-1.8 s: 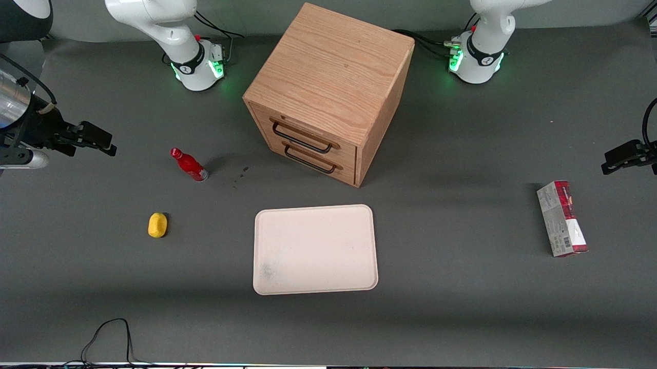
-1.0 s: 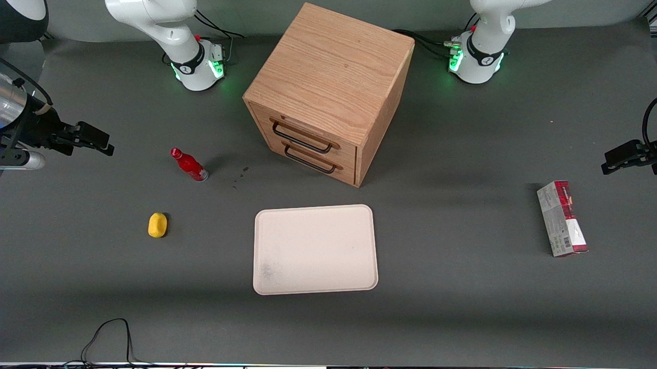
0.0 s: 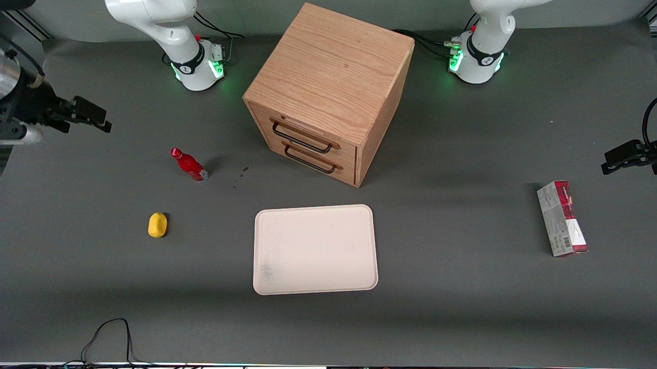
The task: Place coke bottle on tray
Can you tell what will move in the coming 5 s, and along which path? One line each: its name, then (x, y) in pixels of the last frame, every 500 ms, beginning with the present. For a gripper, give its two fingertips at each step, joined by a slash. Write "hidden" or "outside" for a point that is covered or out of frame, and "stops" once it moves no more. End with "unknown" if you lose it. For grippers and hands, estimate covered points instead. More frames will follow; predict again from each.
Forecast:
red coke bottle: (190, 165) (190, 165) (190, 165) (190, 165) (190, 165) (190, 165) (190, 165) (190, 165) (189, 166) (182, 165) (153, 153)
gripper: (71, 130)/(109, 129) (84, 91)/(120, 89) (87, 85)/(123, 84) (110, 111)/(142, 110) (136, 132)/(166, 131) (153, 151)/(181, 150) (161, 153)/(188, 152) (164, 155)/(189, 154) (174, 156)/(183, 156) (172, 155)/(181, 155) (133, 141)/(144, 140)

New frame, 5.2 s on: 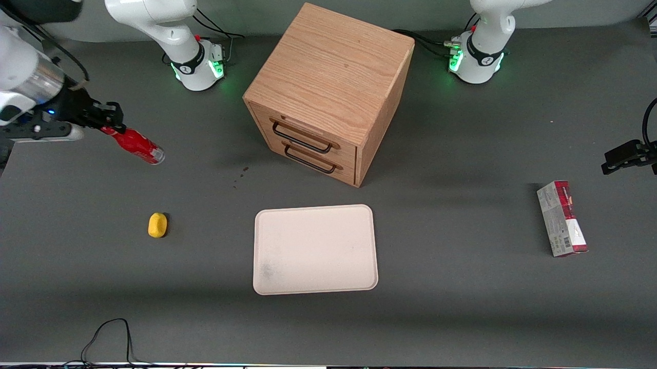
red coke bottle: (135, 145) (167, 171) (198, 198) (226, 223) (249, 247) (259, 258) (262, 262) stops
gripper: (112, 131)/(124, 131) (91, 141)/(104, 142) (153, 176)/(166, 177) (223, 224)/(234, 228) (236, 244)/(246, 249) (247, 250)/(256, 255) (249, 254)/(258, 260) (251, 256)/(260, 262) (242, 252)/(265, 267) (240, 251)/(265, 268) (223, 239)/(251, 256)

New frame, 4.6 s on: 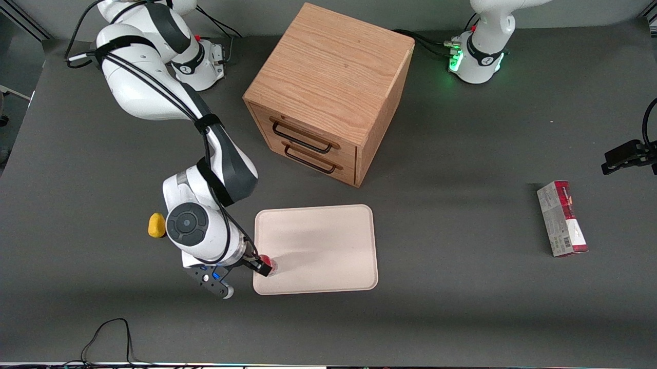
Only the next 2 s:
gripper: (239, 251)/(264, 268) (207, 230)/(238, 246) (130, 193)/(165, 199) (92, 142)/(129, 142) (70, 128)/(108, 128)

